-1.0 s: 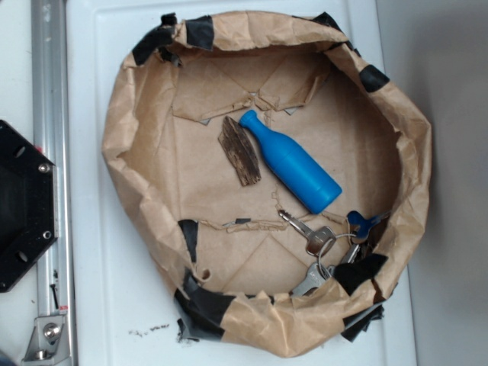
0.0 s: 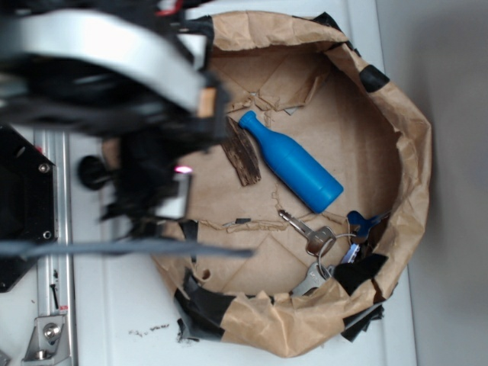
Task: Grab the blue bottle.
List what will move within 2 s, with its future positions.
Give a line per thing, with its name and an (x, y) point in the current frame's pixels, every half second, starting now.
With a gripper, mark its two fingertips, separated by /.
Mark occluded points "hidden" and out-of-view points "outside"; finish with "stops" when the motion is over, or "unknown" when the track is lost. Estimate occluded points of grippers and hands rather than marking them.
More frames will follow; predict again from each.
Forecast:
blue bottle: (294, 164) (294, 164) (285, 191) (274, 146) (267, 119)
brown wood piece: (239, 151) (239, 151) (233, 166) stops
robot's right gripper: (186, 75)/(175, 172) (282, 103)/(263, 172) (313, 160)/(282, 209) (305, 145)/(279, 200) (279, 56)/(295, 136)

